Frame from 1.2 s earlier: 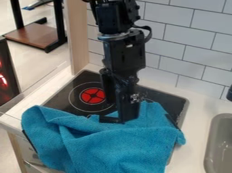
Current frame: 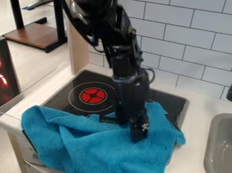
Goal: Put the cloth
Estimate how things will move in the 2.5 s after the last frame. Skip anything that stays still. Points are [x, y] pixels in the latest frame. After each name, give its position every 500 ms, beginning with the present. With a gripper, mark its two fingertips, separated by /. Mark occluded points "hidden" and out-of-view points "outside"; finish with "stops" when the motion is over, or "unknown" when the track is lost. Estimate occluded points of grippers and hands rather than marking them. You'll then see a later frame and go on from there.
blue cloth: [106, 145] [106, 144] [105, 136] [105, 124] [105, 113] [102, 116]
black robot gripper: [139, 141]/[122, 125] [141, 136]/[125, 120] [143, 121]/[127, 107] [140, 106]/[124, 94] [138, 95]/[123, 85] [127, 97]/[112, 87]

